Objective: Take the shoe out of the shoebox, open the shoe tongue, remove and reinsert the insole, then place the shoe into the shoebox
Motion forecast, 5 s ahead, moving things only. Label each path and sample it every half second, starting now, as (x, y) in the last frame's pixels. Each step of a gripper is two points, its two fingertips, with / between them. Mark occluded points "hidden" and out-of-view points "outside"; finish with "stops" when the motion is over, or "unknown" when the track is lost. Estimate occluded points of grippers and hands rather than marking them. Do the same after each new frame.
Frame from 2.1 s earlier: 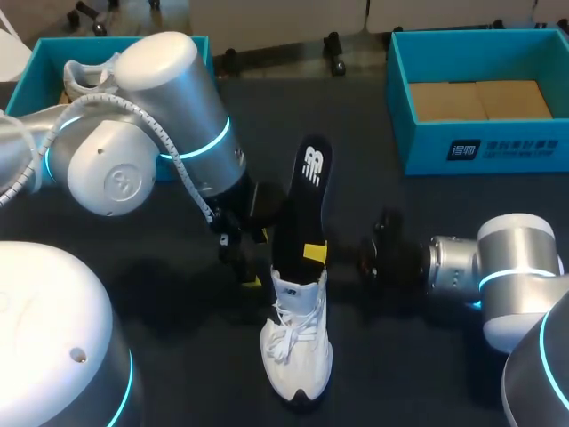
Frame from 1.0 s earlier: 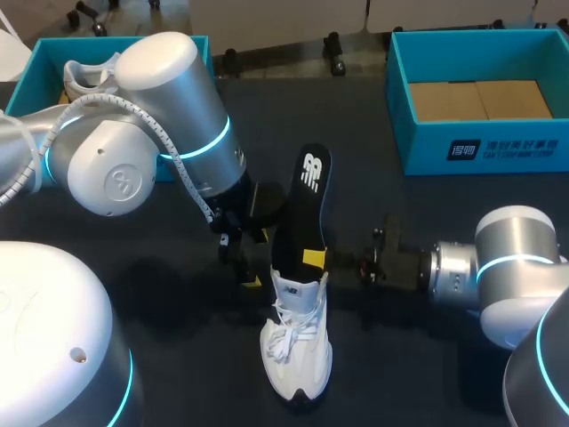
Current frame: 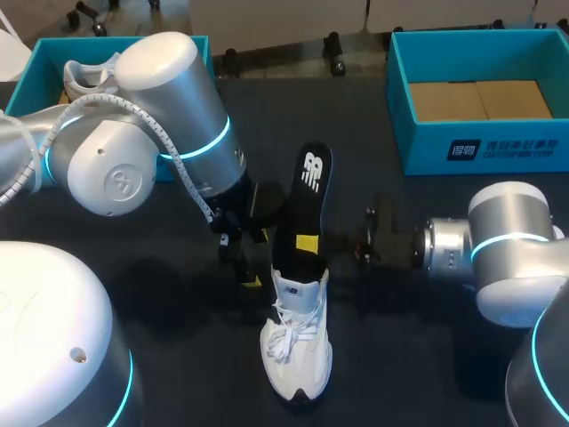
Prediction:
black insole: (303, 222) (303, 222) (303, 226) (303, 243) (304, 250) (304, 248) (303, 247) (303, 256) (302, 271) stops
robot's right gripper: (296, 242)/(297, 239) (291, 235)/(292, 232) (290, 234)/(291, 234) (290, 252)/(291, 252) (292, 257)/(292, 256) (292, 245)/(292, 242) (290, 231)/(291, 229) (292, 235)/(292, 235) (290, 255)/(290, 255) (289, 257)/(290, 256) (290, 238)/(291, 236)

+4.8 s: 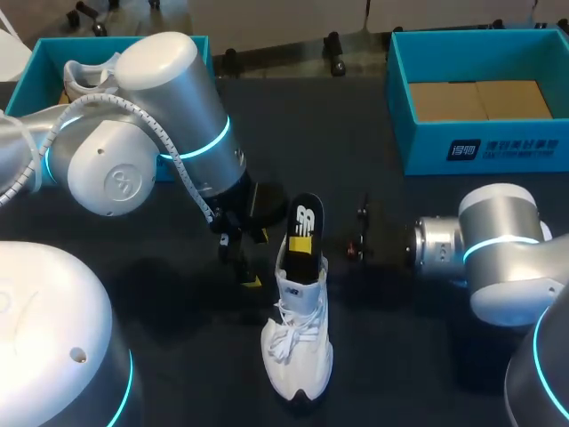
black insole: (301, 273) (302, 274) (302, 288) (300, 295) (300, 295) (300, 300) (300, 305) (300, 309) stops
robot's left gripper: (261, 244)/(256, 283) (261, 244)/(256, 283) (261, 244)/(256, 283) (261, 244)/(256, 283) (261, 244)/(256, 283) (261, 244)/(256, 283) (261, 244)/(256, 283) (261, 244)/(256, 283) (261, 244)/(256, 283) (263, 244)/(258, 283) (242, 214)/(230, 250)
robot's right gripper: (289, 245)/(290, 243) (293, 236)/(293, 236) (290, 256)/(291, 256) (288, 258)/(289, 258) (292, 237)/(293, 237) (294, 247)/(294, 247) (292, 263)/(292, 263) (288, 245)/(289, 244) (292, 235)/(294, 231) (306, 231)/(310, 227) (326, 228)/(330, 225)

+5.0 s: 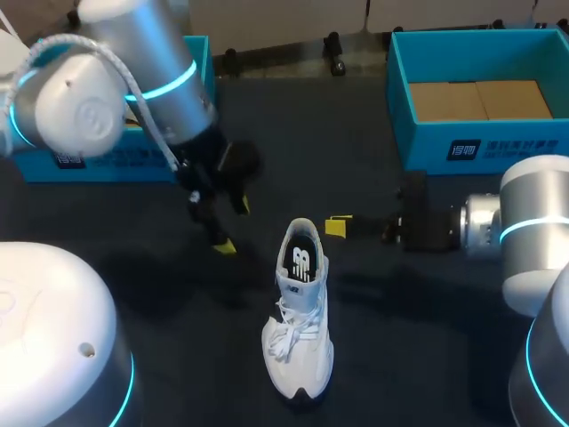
robot's left gripper: (242, 214)/(230, 250) (206, 190)/(187, 224) (180, 164)/(161, 198) (176, 158)/(157, 192) (179, 156)/(160, 191) (175, 152)/(154, 185) (176, 148)/(154, 180) (163, 136)/(131, 167) (157, 133)/(123, 163) (150, 137)/(116, 166) (140, 142)/(104, 169)
robot's right gripper: (326, 228)/(330, 225) (336, 219)/(336, 219) (327, 208)/(327, 208) (331, 202)/(331, 202) (345, 201)/(345, 201) (346, 207)/(346, 207) (343, 201)/(343, 201) (310, 210)/(310, 210) (301, 230)/(301, 230) (303, 231)/(303, 231) (294, 242)/(294, 242)

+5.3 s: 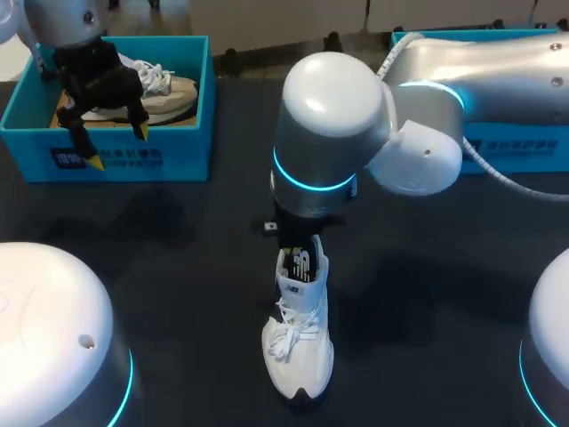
robot's right gripper: (289, 249)/(289, 249) (297, 254)/(297, 254) (295, 264)/(295, 264) (300, 260)/(300, 260) (312, 260)/(312, 260) (308, 264)/(308, 264) (312, 259)/(312, 259) (304, 265)/(304, 265) (302, 277)/(302, 277) stops

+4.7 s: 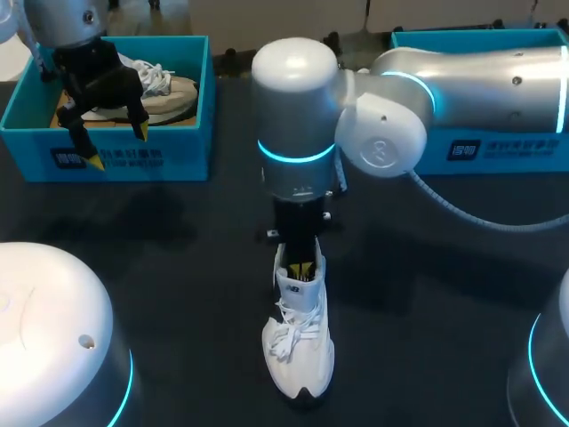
robot's right gripper: (299, 272)/(299, 272) (296, 278)/(308, 277) (289, 286)/(315, 283) (275, 288)/(323, 282) (272, 285)/(322, 280) (270, 288)/(322, 286) (271, 293)/(323, 293) (273, 298)/(328, 299) (268, 320)/(326, 322) (272, 335)/(309, 333) (293, 308)/(308, 307)

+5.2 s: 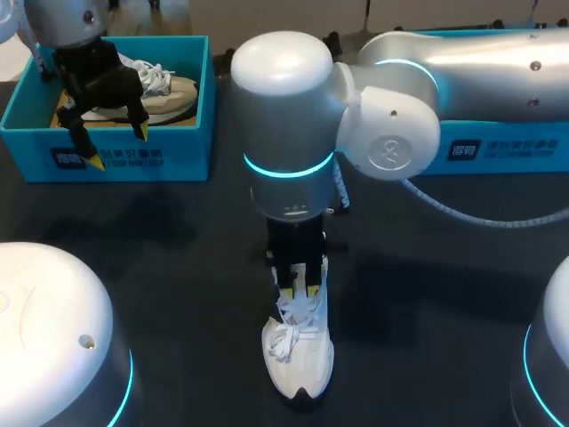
robot's right gripper: (293, 297)/(305, 296) (301, 292)/(309, 291) (288, 287)/(296, 286) (295, 278)/(303, 278) (292, 282)/(301, 281) (288, 270)/(306, 264) (282, 264)/(316, 230) (292, 263)/(303, 222) (310, 247)/(302, 208) (304, 241)/(298, 202) (305, 249)/(302, 212)

